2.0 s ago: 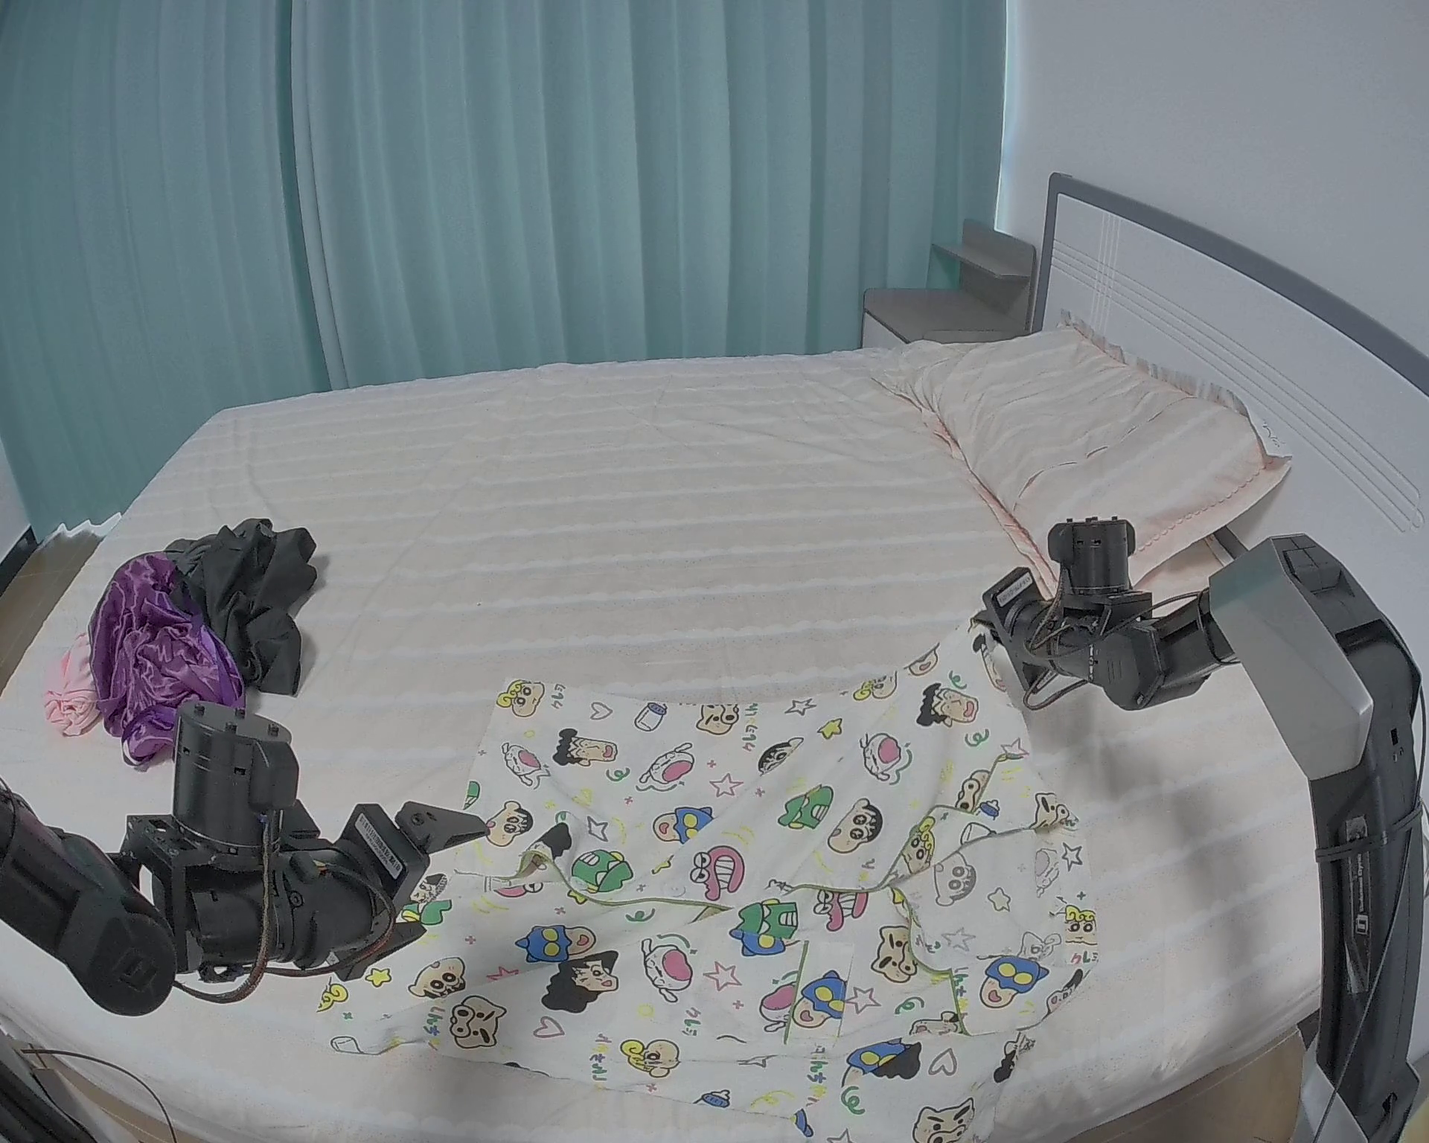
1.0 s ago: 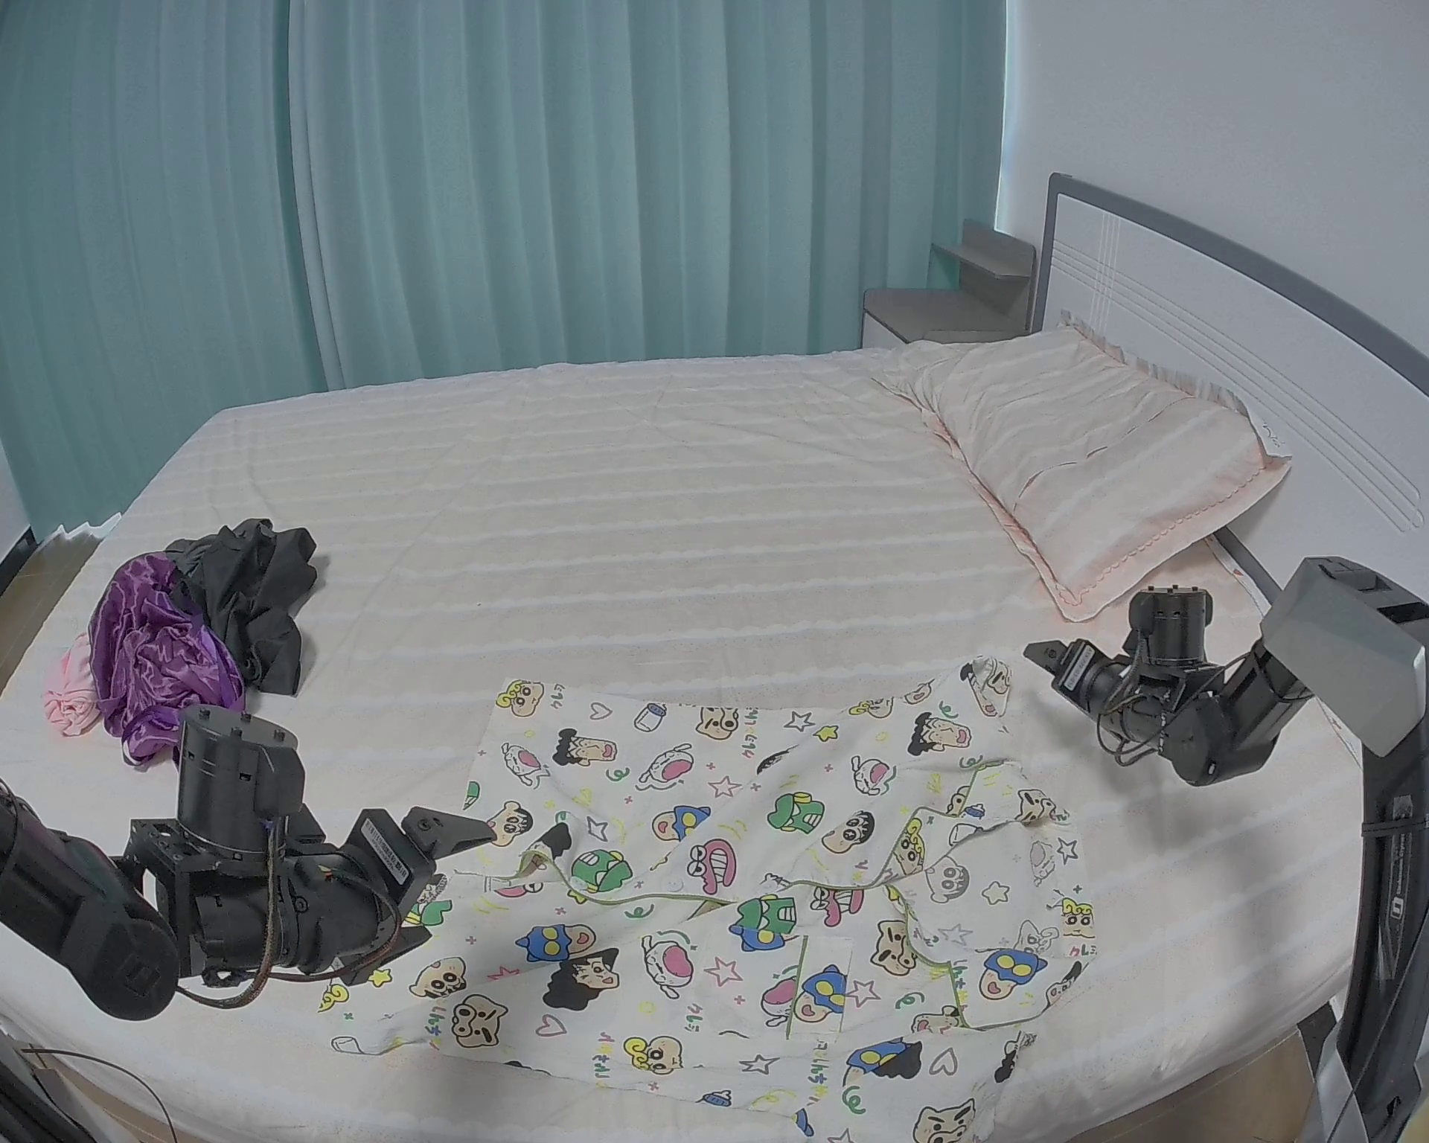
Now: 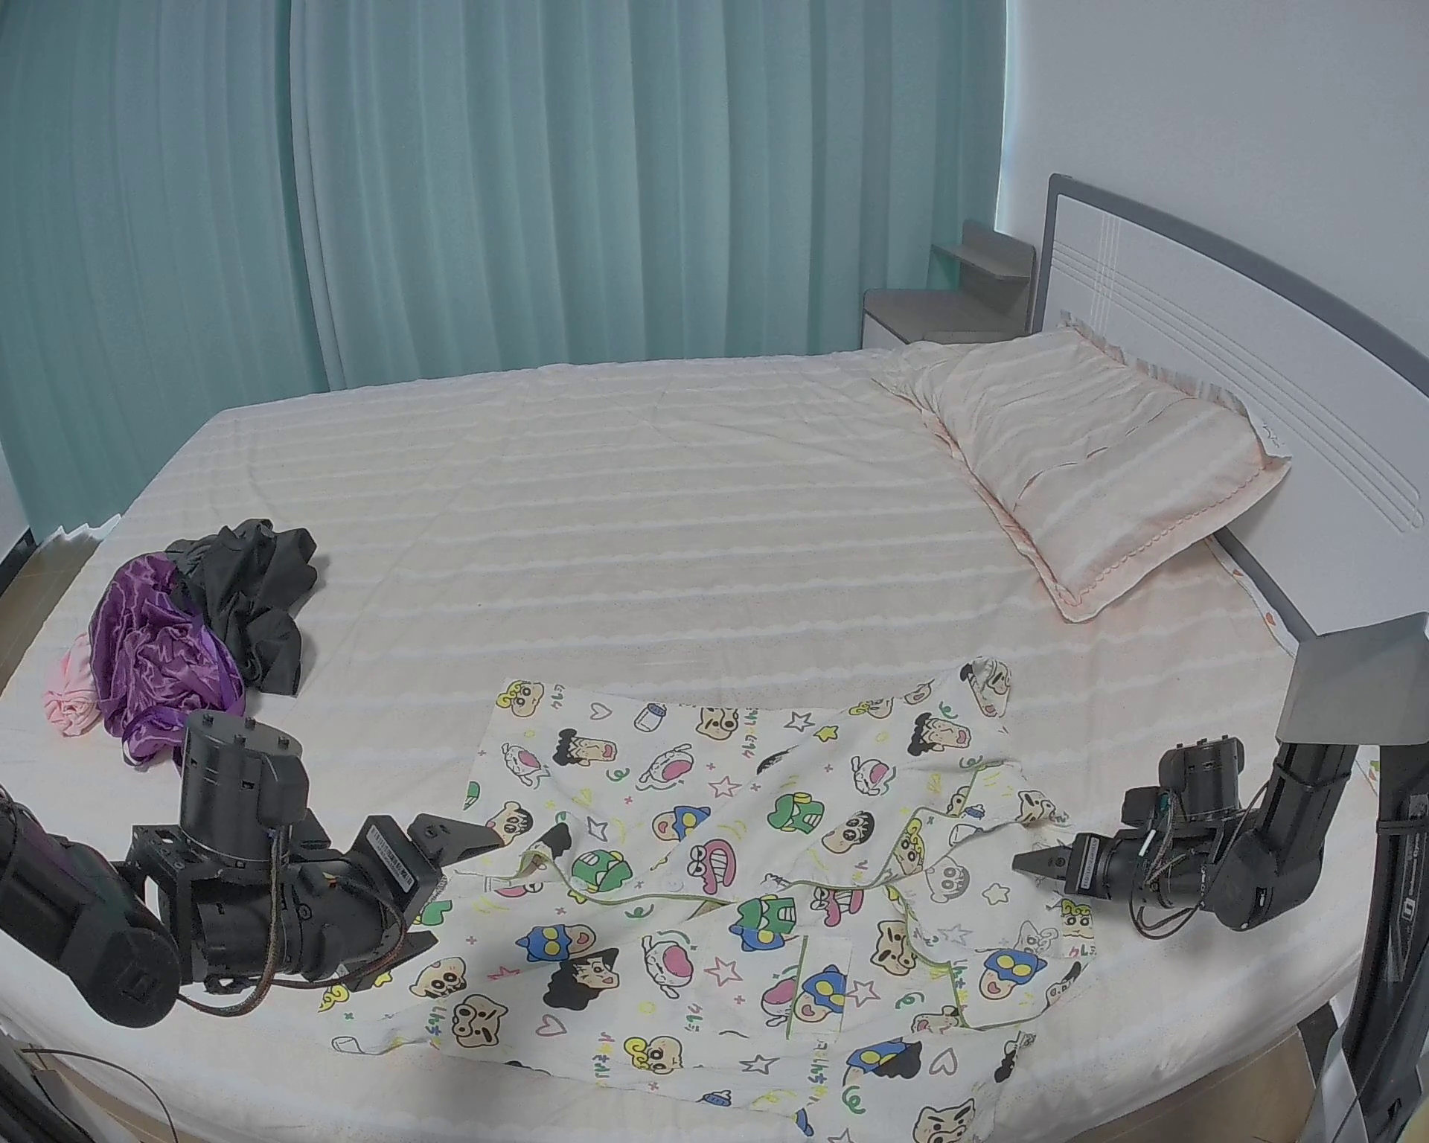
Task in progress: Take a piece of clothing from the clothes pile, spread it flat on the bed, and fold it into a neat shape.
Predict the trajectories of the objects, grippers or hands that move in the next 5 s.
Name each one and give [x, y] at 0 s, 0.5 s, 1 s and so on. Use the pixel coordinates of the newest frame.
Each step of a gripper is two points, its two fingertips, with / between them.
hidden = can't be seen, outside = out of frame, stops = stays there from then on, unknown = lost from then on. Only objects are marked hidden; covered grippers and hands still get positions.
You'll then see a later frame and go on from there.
white cartoon-print pajama shirt: [748, 891] [757, 888] [777, 884] [789, 884] [792, 870] [792, 838] [786, 812] [782, 797] stops
robot's left gripper: [434, 935]/[498, 843] [434, 934]/[498, 842] [437, 942]/[502, 852] [451, 962]/[522, 877] [458, 974]/[533, 891] [458, 1024]/[541, 953] [451, 1028]/[536, 963] [453, 1029]/[536, 962] stops
robot's right gripper: [1015, 862]/[1073, 875] [1098, 821]/[1101, 822] [1126, 804]/[1128, 805] [1142, 784]/[1150, 788] [1123, 801]/[1181, 827] [1094, 864]/[1156, 884] [1036, 925]/[1101, 938] [969, 1001]/[1044, 1003] [933, 1008]/[1004, 1006] [1029, 958]/[1033, 959] [1086, 910]/[1089, 911]

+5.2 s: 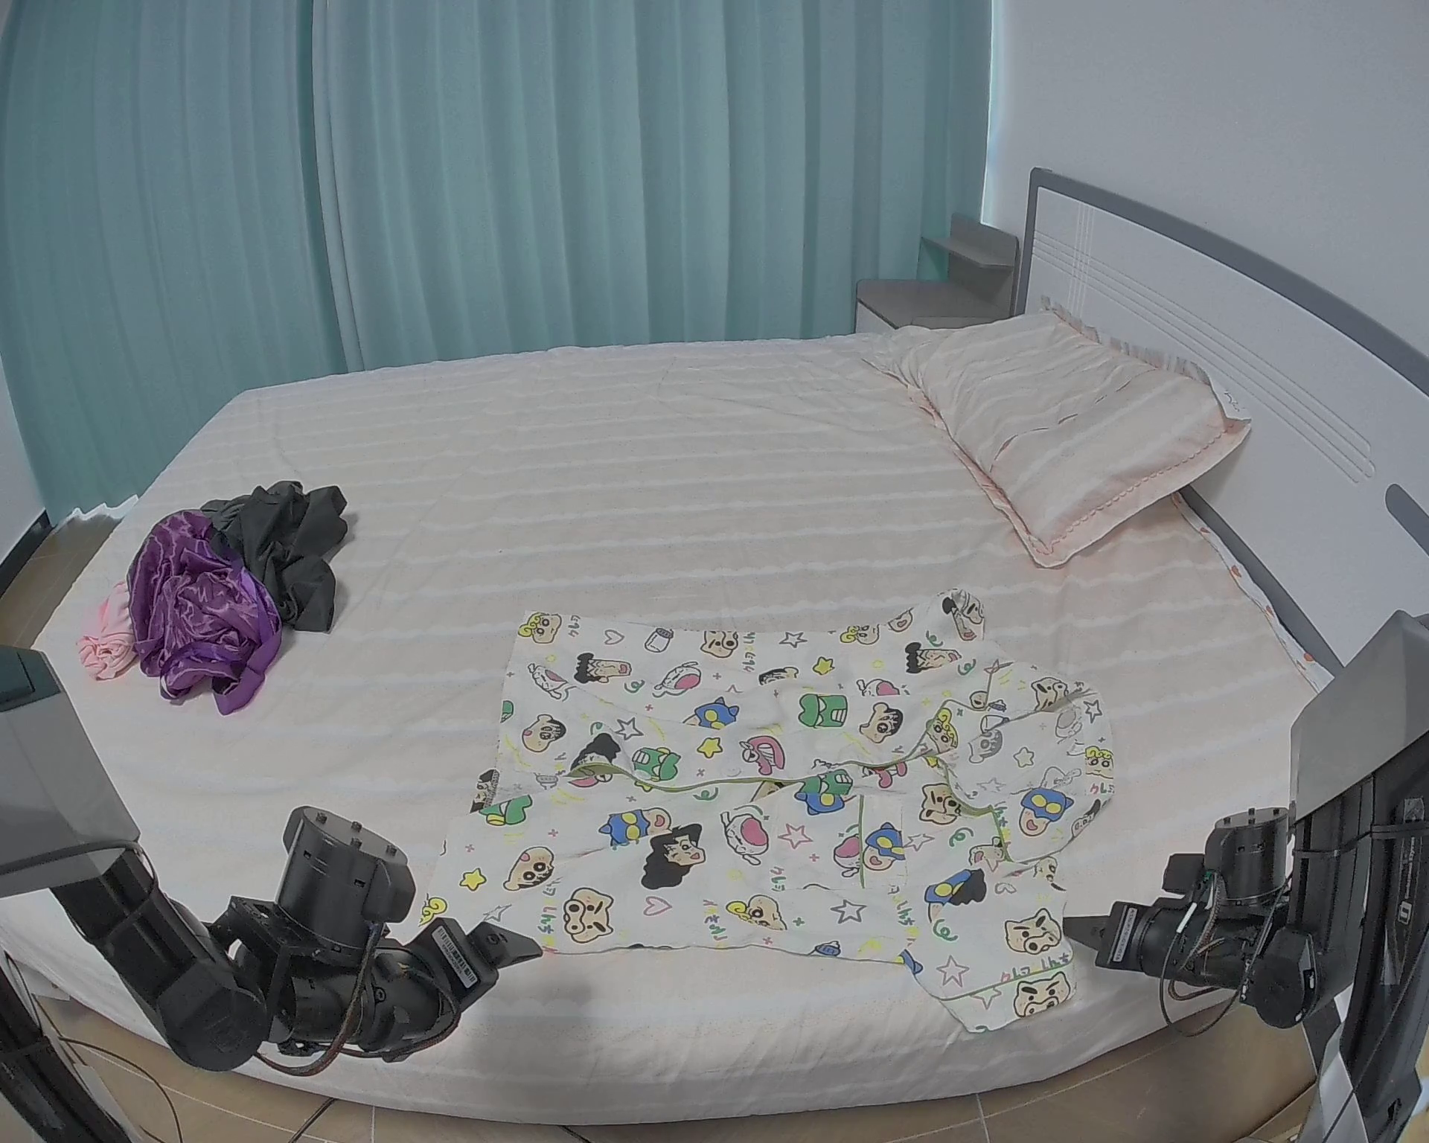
robot's left gripper: [454, 1020]/[535, 951] [454, 1019]/[535, 951] [454, 1020]/[536, 952] [454, 1018]/[535, 950] [454, 1016]/[534, 947] [454, 1016]/[534, 946] [455, 1006]/[536, 937] [403, 965]/[491, 914] [412, 977]/[500, 930] [446, 951]/[539, 922] [454, 946]/[547, 919]
robot's right gripper: [1060, 925]/[1101, 932] [1016, 963]/[1086, 966] [1073, 927]/[1133, 944] [1049, 941]/[1109, 936] [994, 1001]/[1056, 983] [985, 1001]/[1044, 985] [1038, 985]/[1041, 985] [1079, 977]/[1081, 977] [1100, 1007]/[1103, 1006] stops

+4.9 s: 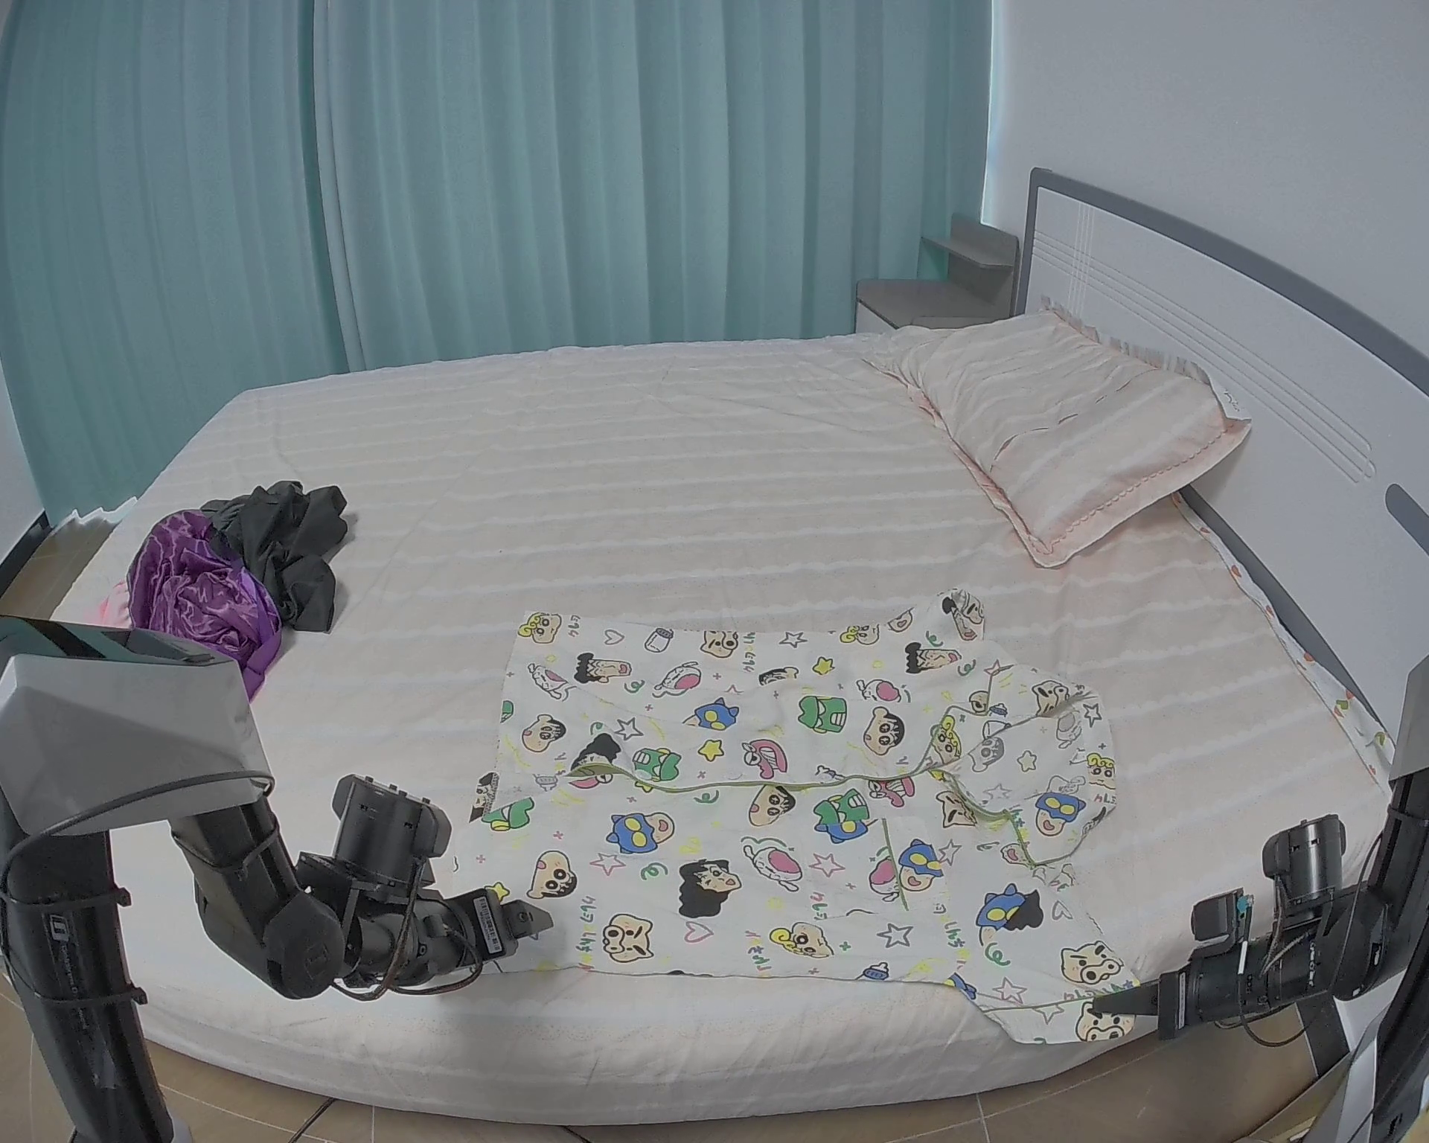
white cartoon-print pajama shirt: [797, 813] [797, 813] [797, 817] [799, 835] [799, 855] [799, 868] [799, 854] [796, 828] [791, 816] stops
robot's left gripper: [453, 949]/[546, 922] [474, 943]/[527, 930] [482, 960]/[486, 959] [450, 992]/[455, 992] [440, 1028]/[445, 1028] [438, 1043]/[443, 1043] [453, 987]/[458, 986] [450, 949]/[455, 947] [460, 909]/[464, 906] [488, 867]/[492, 863] [477, 872]/[525, 827]
robot's right gripper: [1096, 1005]/[1099, 1003] [1097, 1004]/[1100, 1003] [1101, 1017]/[1104, 1015] [1115, 1040]/[1119, 1039] [1126, 1061]/[1130, 1059] [1132, 1076]/[1136, 1074] [1133, 970]/[1136, 969] [1123, 895]/[1126, 895] [1111, 858]/[1115, 859] [1101, 821]/[1104, 822] [1084, 806]/[1099, 812]

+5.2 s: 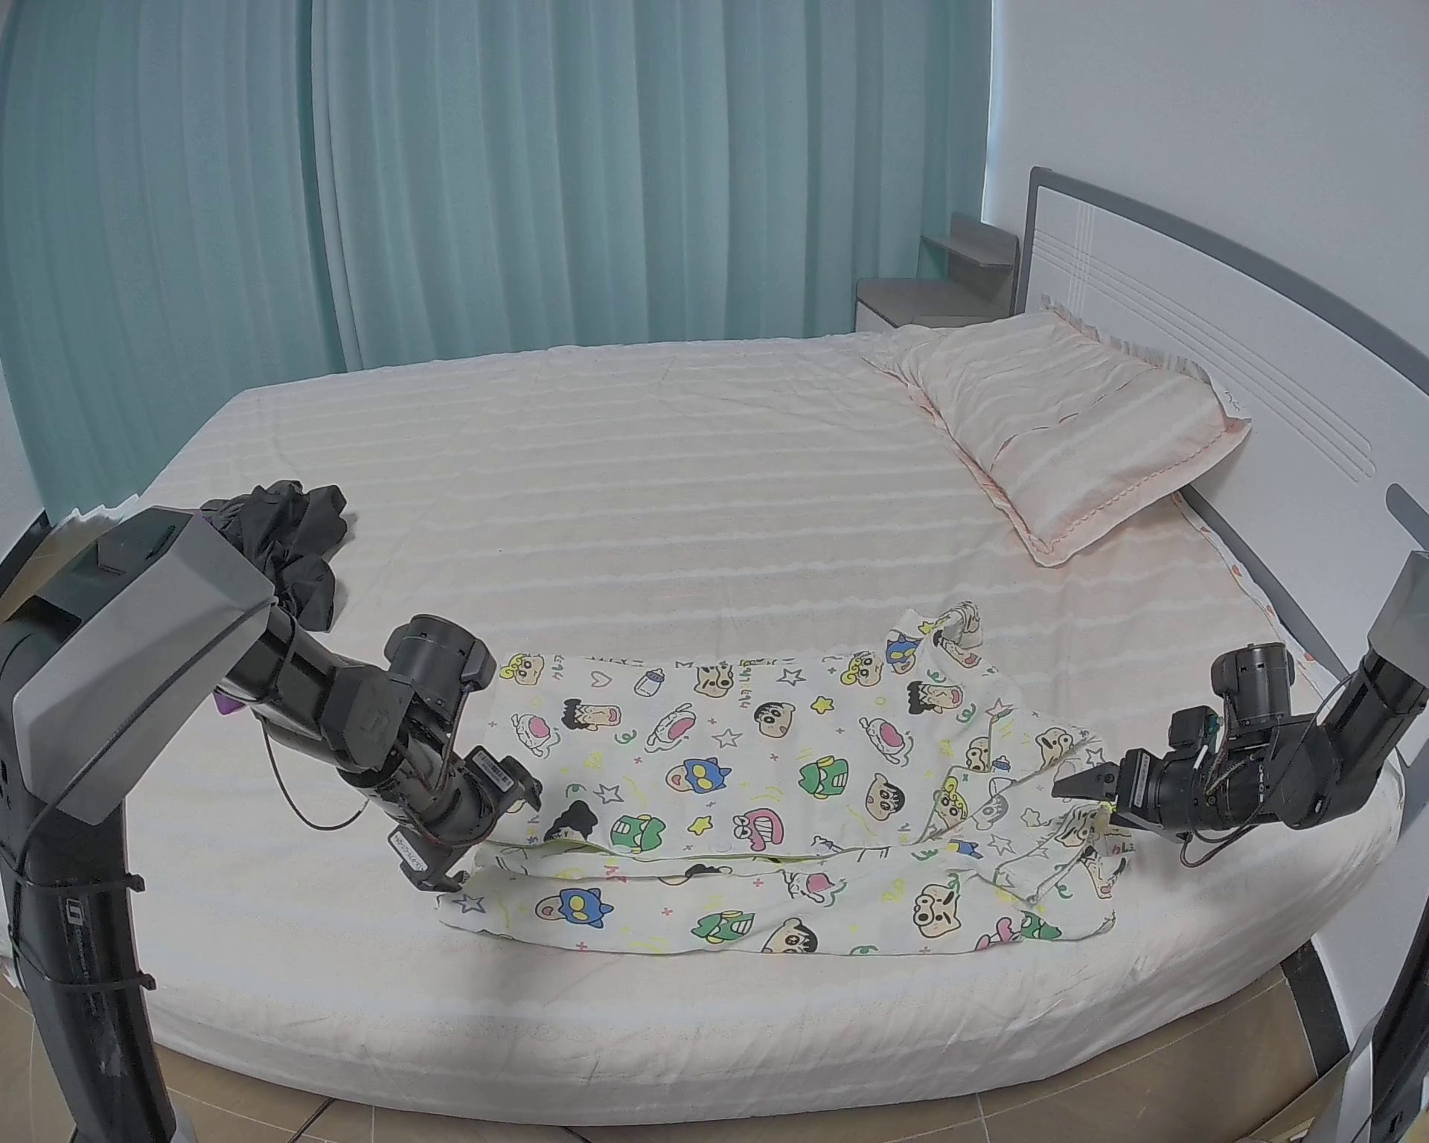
robot's left gripper: [457, 881]/[530, 807] [441, 884]/[508, 799] [432, 923]/[490, 825] [446, 930]/[503, 826] stops
robot's right gripper: [1057, 790]/[1113, 818] [1075, 760]/[1131, 812] [1056, 780]/[1111, 854] [1051, 774]/[1105, 848] [1032, 789]/[1090, 859] [1030, 784]/[1087, 855] [1027, 785]/[1083, 855] [1036, 795]/[1076, 845] [1065, 832]/[1068, 835] [1080, 827]/[1083, 830] [1076, 875]/[1082, 880]

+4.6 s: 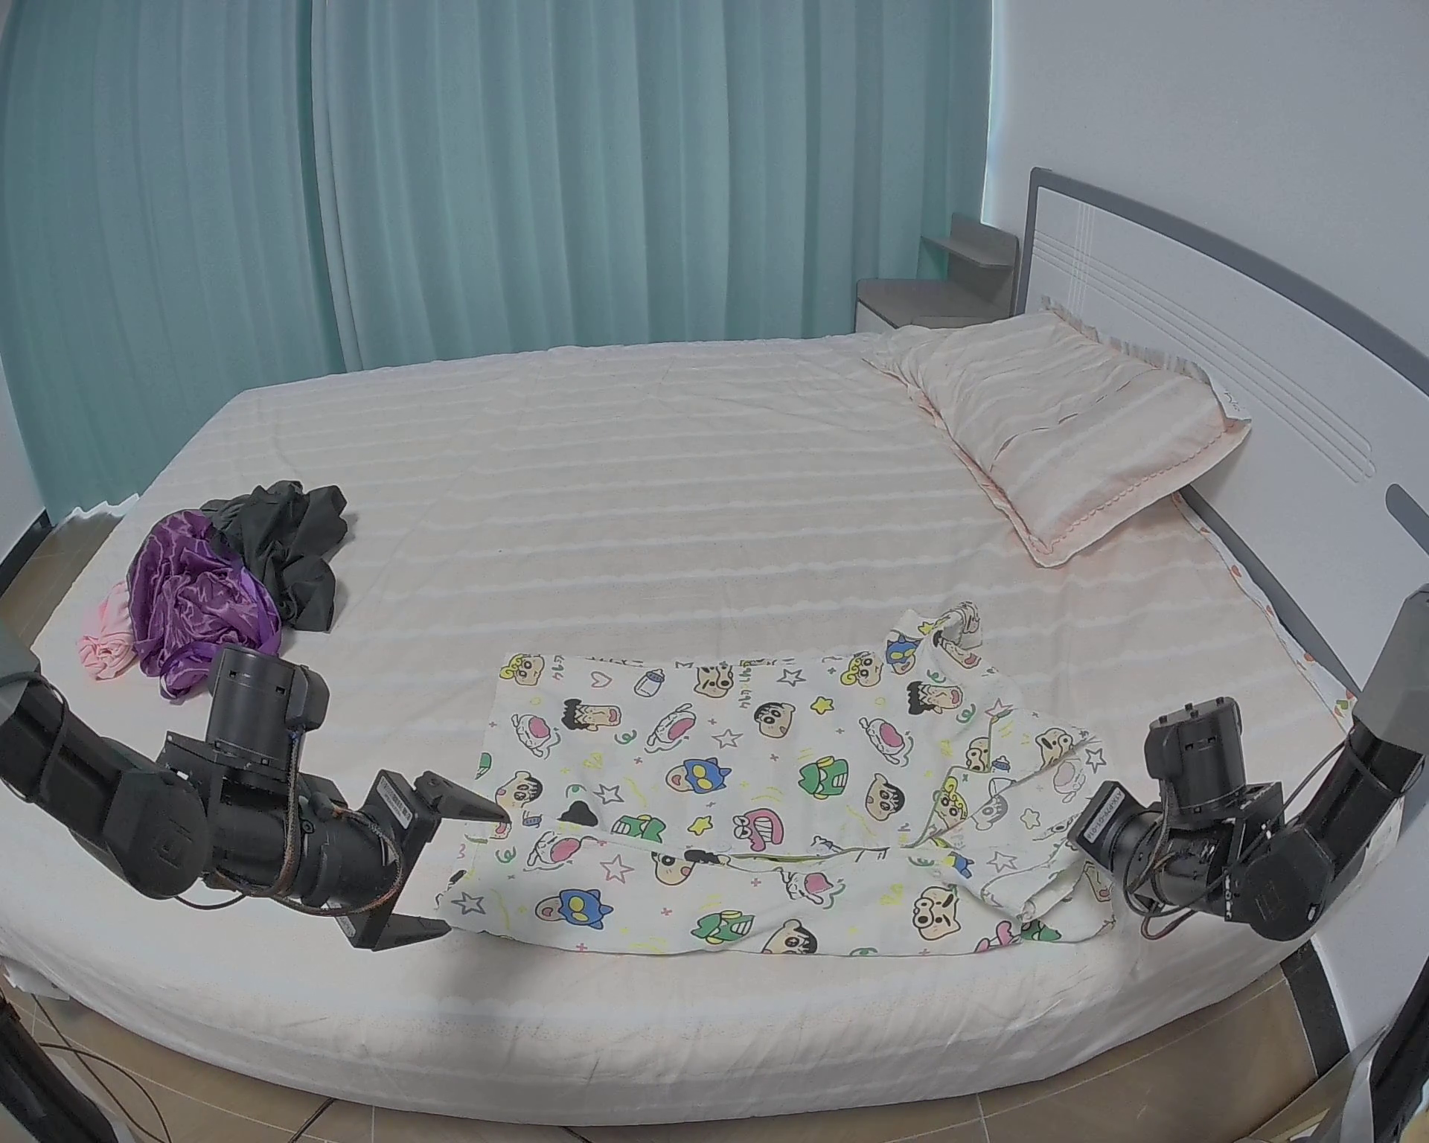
white cartoon-print pajama shirt: [788, 806] [790, 807] [790, 808] [790, 807] [789, 805] [788, 799] [788, 801] [788, 801] [789, 817] [790, 833] [793, 862]
robot's left gripper: [449, 923]/[505, 820] [448, 923]/[505, 819] [449, 923]/[505, 820] [449, 924]/[506, 821] [449, 924]/[506, 821] [448, 922]/[504, 820] [448, 923]/[504, 820] [449, 926]/[507, 825] [456, 949]/[519, 860] [462, 949]/[523, 856] [468, 958]/[532, 867]
robot's right gripper: [1080, 840]/[1084, 843] [1067, 880]/[1086, 896] [990, 856]/[1070, 913] [864, 866]/[960, 907] [840, 850]/[934, 888] [859, 809]/[950, 849] [822, 845]/[920, 878] [936, 828]/[1023, 867] [1074, 838]/[1146, 885] [1079, 846]/[1151, 892] [1075, 854]/[1148, 899]

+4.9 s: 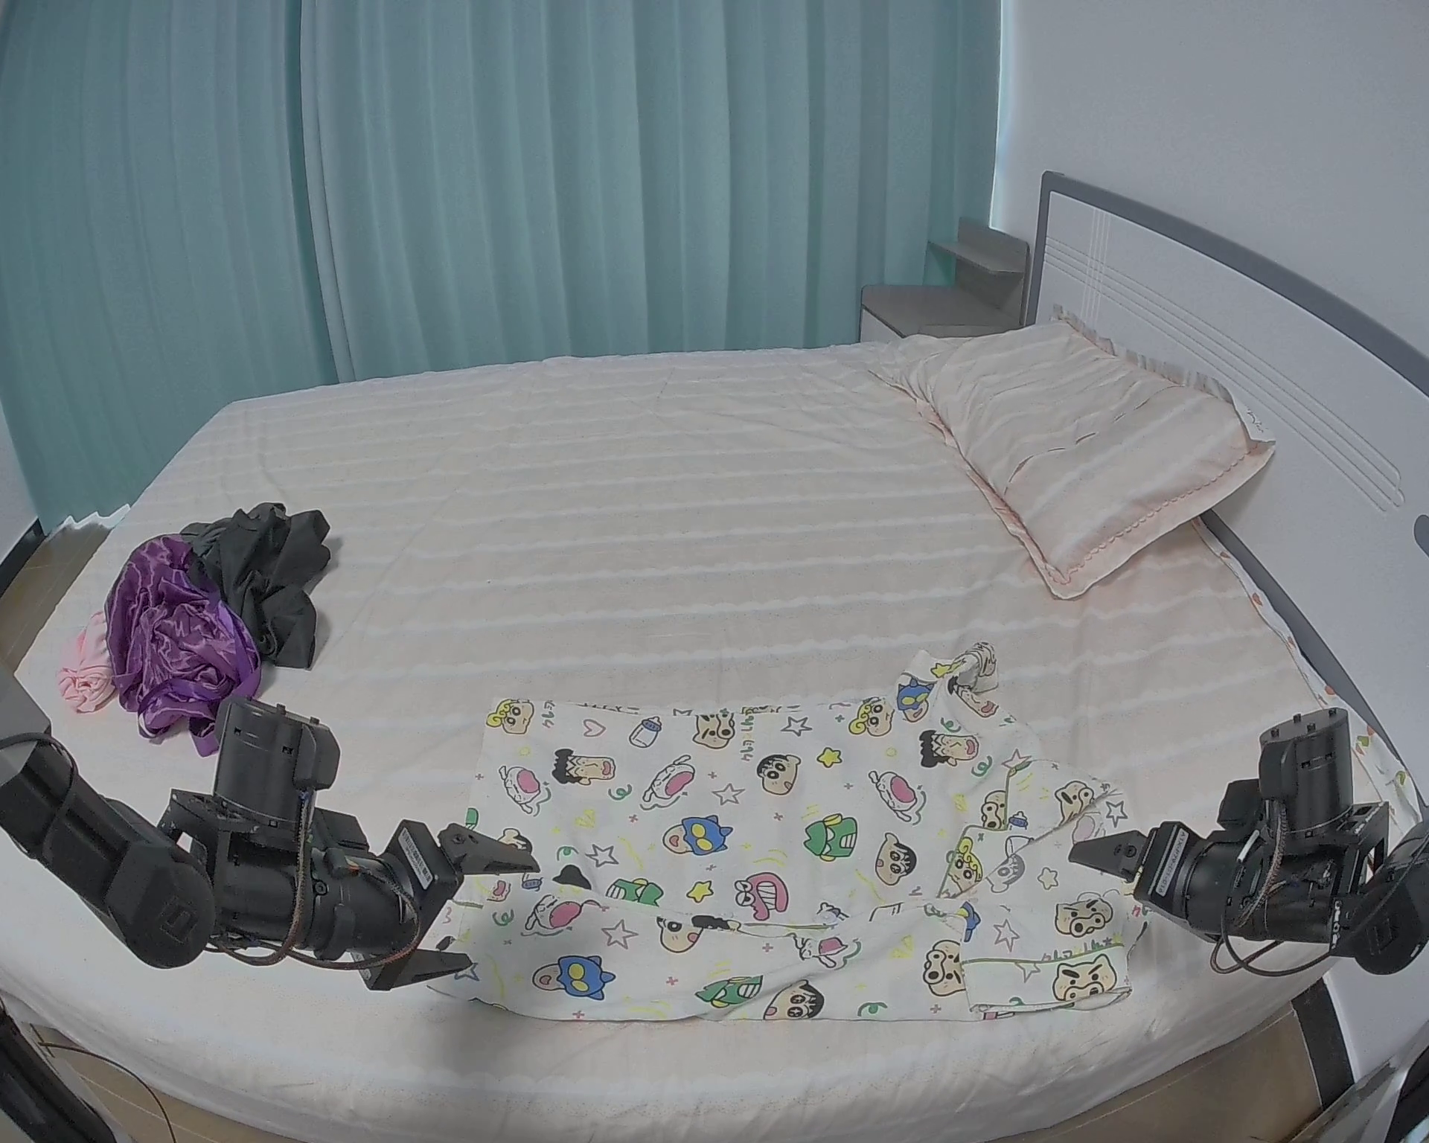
robot's left gripper: [468, 957]/[531, 866] [461, 958]/[526, 869] [455, 961]/[523, 878] [449, 971]/[519, 889] [425, 958]/[509, 907] [466, 934]/[558, 920] [479, 954]/[570, 947] [500, 966]/[536, 965] [480, 1009]/[484, 1009] [459, 1041]/[464, 1041] [407, 1011]/[506, 1011]

